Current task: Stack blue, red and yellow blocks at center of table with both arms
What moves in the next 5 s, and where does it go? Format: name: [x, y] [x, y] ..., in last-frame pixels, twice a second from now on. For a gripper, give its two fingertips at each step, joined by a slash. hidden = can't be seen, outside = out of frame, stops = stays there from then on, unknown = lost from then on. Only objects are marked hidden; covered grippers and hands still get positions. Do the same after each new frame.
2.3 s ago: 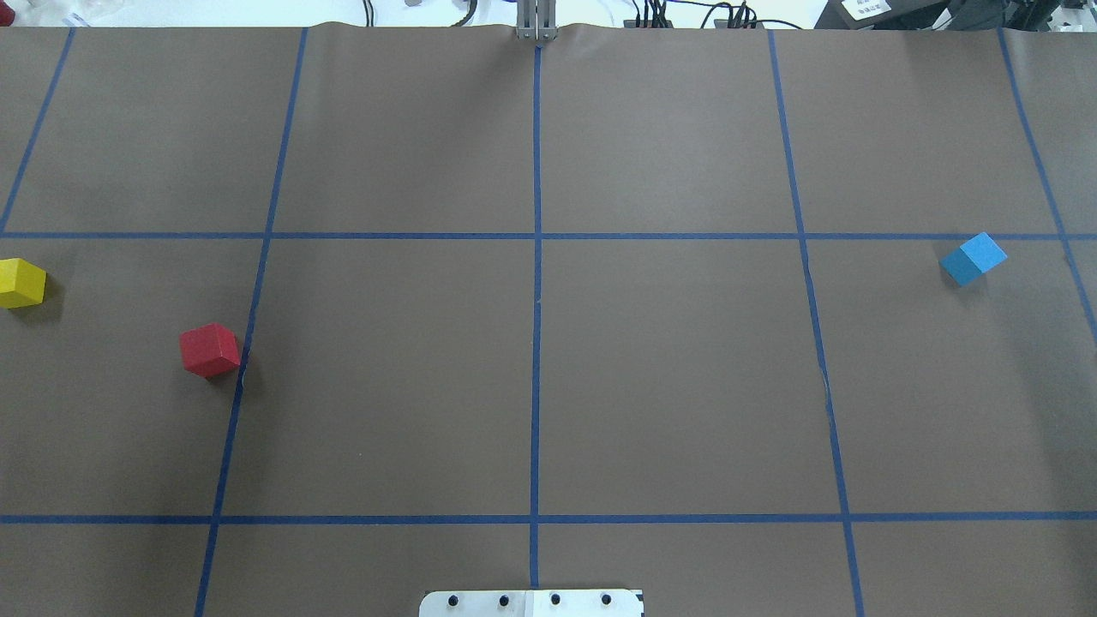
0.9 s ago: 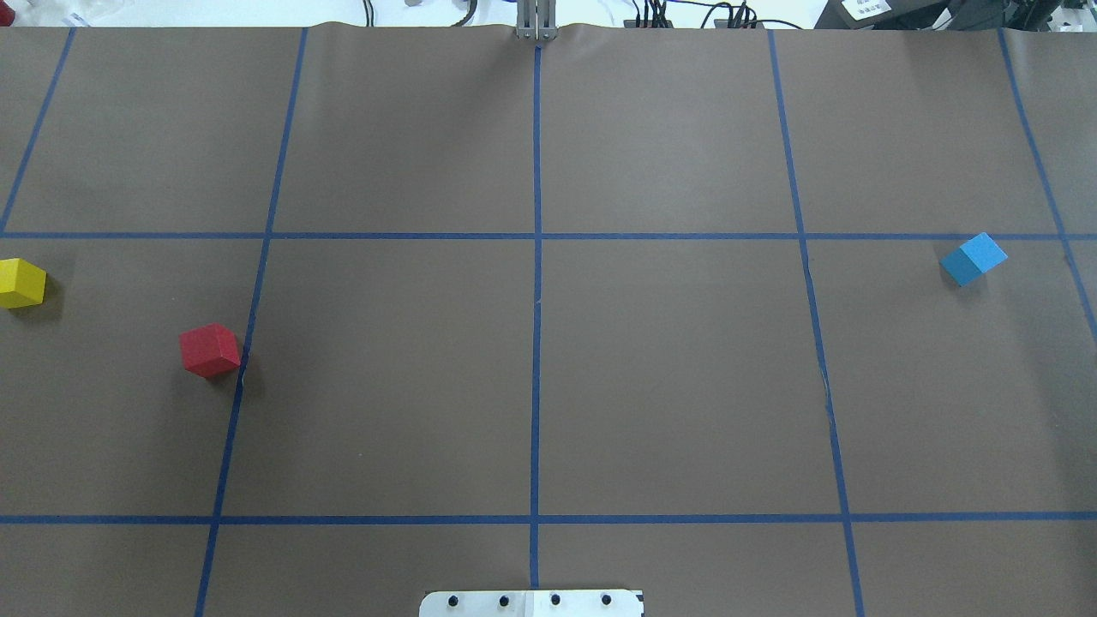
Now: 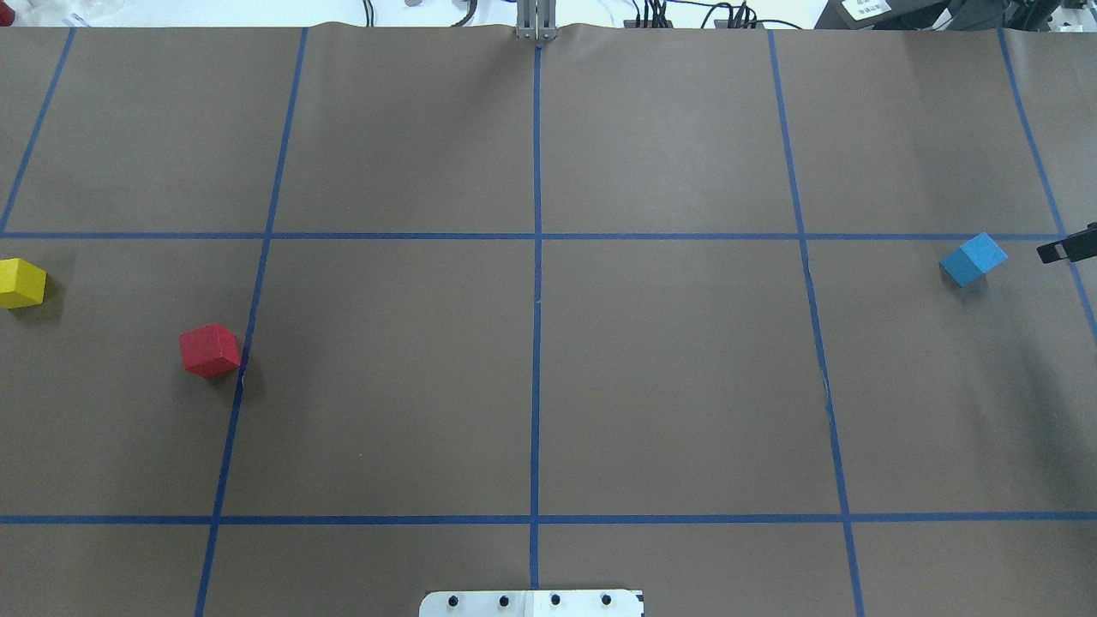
blue block: [974, 259] [974, 259] [972, 258] [954, 253] [915, 242] [802, 224] [700, 252] [597, 281] [540, 297] stops
robot's right gripper: [1050, 255]/[1095, 234] [994, 257]/[1041, 235] [971, 283]/[1018, 261] [949, 286]/[990, 265] [920, 251]/[947, 238] [776, 233]/[807, 230] [599, 261]/[634, 264] [524, 296]/[561, 298] [518, 301]/[560, 302] [514, 260]/[578, 267] [654, 140]/[720, 147]

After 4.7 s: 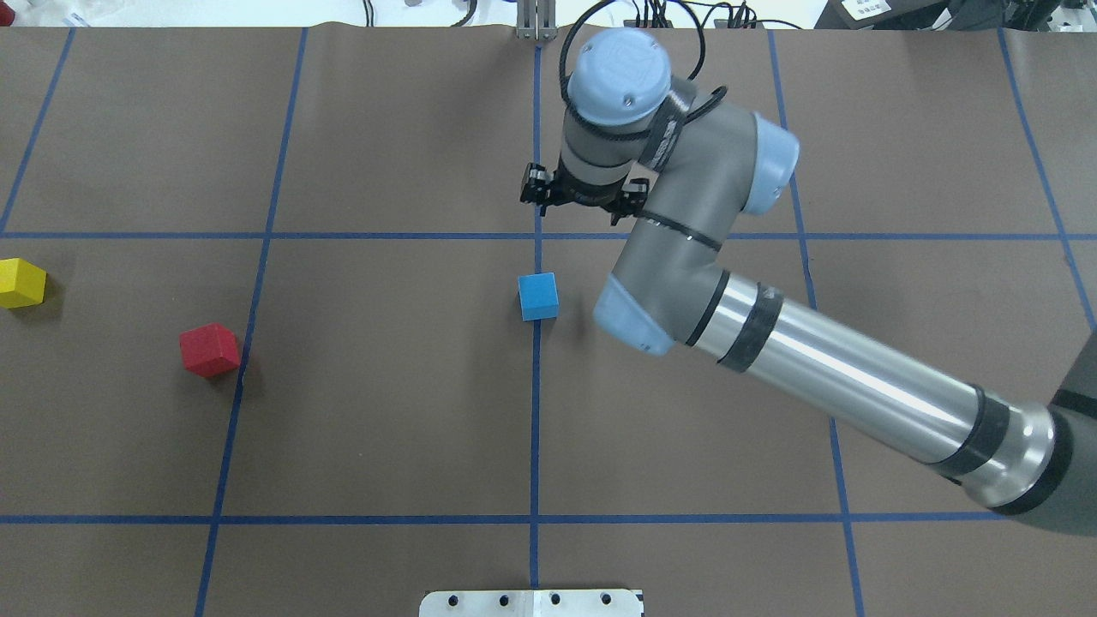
red block: [211, 350] [211, 350] [211, 350] [211, 350] [211, 350] [211, 350] [252, 328] [298, 304] [364, 280] [482, 267] [536, 270]
robot's left gripper: outside outside/[8, 178] [123, 257]/[186, 262] [150, 316]/[217, 315] [163, 338]/[230, 336] [174, 355]/[240, 354] [191, 362]/[239, 363] [218, 347]/[258, 353] [349, 294]/[390, 302] [476, 276]/[517, 284] [523, 282]/[562, 288]
robot's right gripper: [553, 208]/[617, 216] [756, 97]/[824, 99] [1028, 57]/outside outside outside outside outside outside outside outside outside

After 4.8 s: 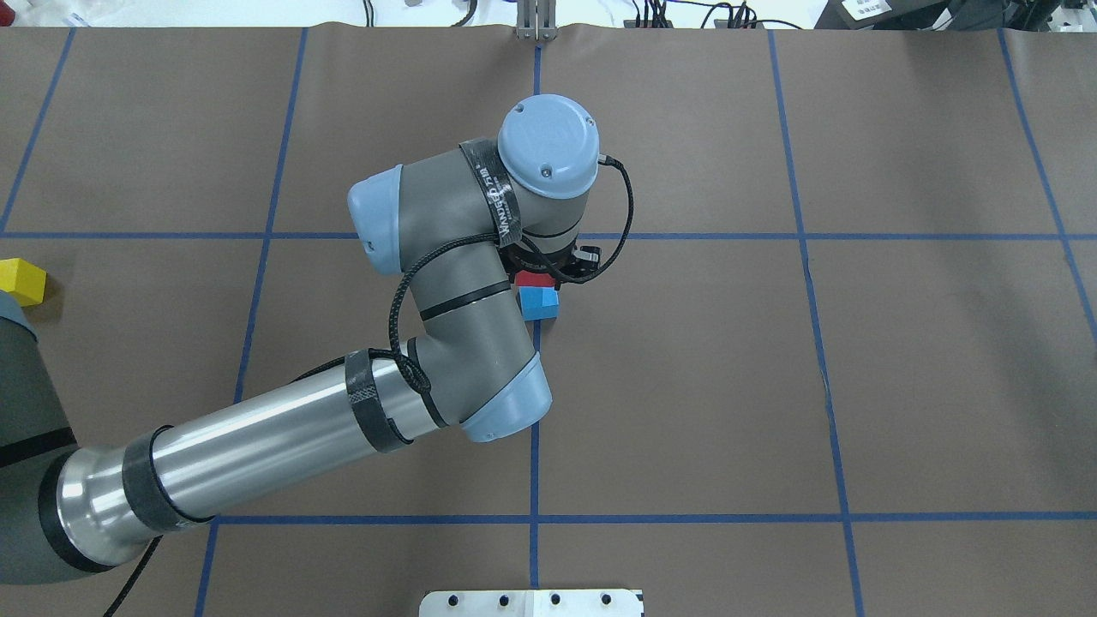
robot's left gripper: [517, 278]/[556, 284] [525, 289]/[563, 295] [526, 297]/[565, 301] [515, 296]/[577, 301] [466, 265]/[534, 278] [242, 217]/[306, 246] [31, 220]/[98, 245] outside/[9, 270] outside outside outside/[12, 243]

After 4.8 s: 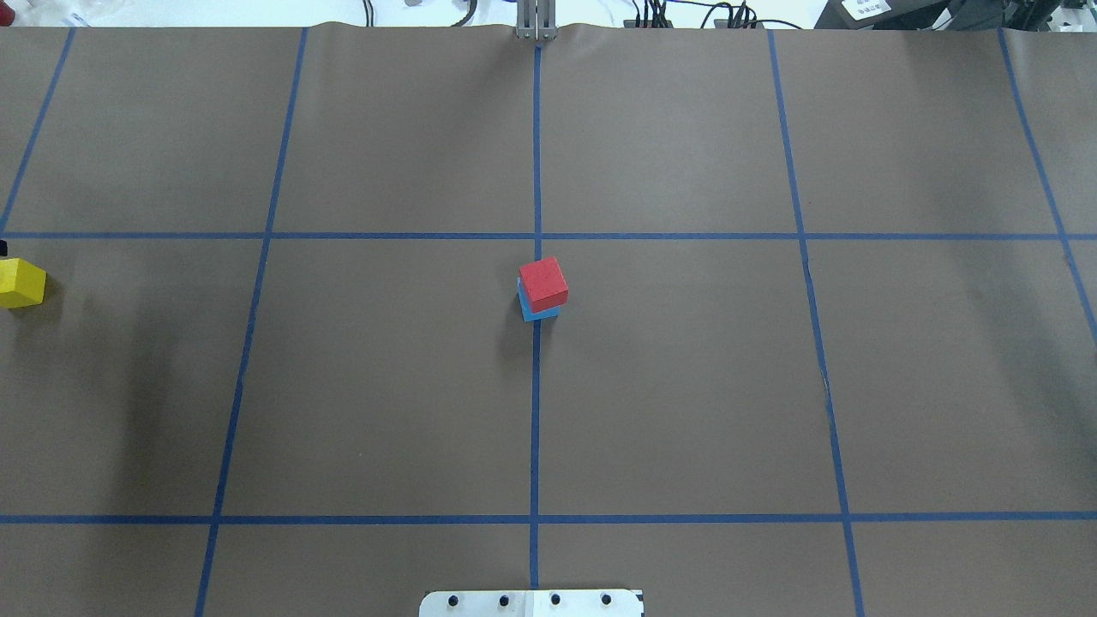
yellow block: [19, 283] [19, 283] [19, 283] [19, 283] [19, 283] [54, 261] [167, 199] [337, 215] [498, 251] [546, 278] [547, 276]
robot's left gripper: outside/[6, 248] outside/[20, 241] outside/[38, 259] outside/[39, 275] outside/[45, 283] [47, 265]/[80, 265] [155, 198]/[190, 199] [318, 195]/[359, 196] [487, 256]/[530, 250] [527, 286]/[568, 279] [525, 282]/[564, 274]

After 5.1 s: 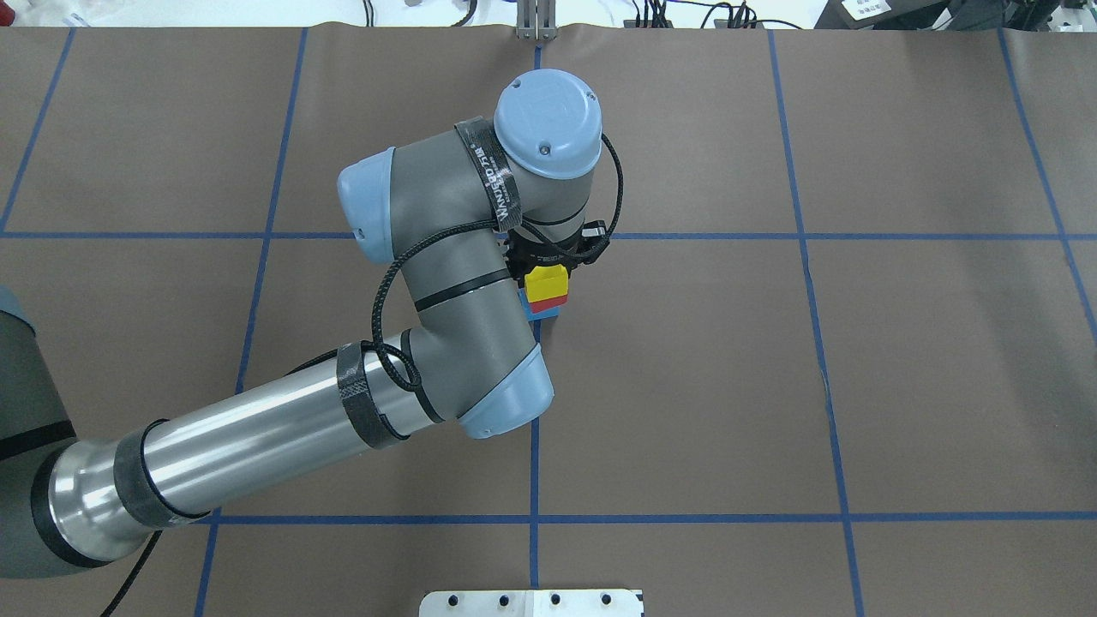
robot's left gripper: [524, 280]/[564, 273] [525, 276]/[564, 269] [525, 276]/[564, 269] [517, 276]/[569, 268] [498, 252]/[568, 245] [321, 175]/[401, 186] outside/[37, 147] outside outside outside outside

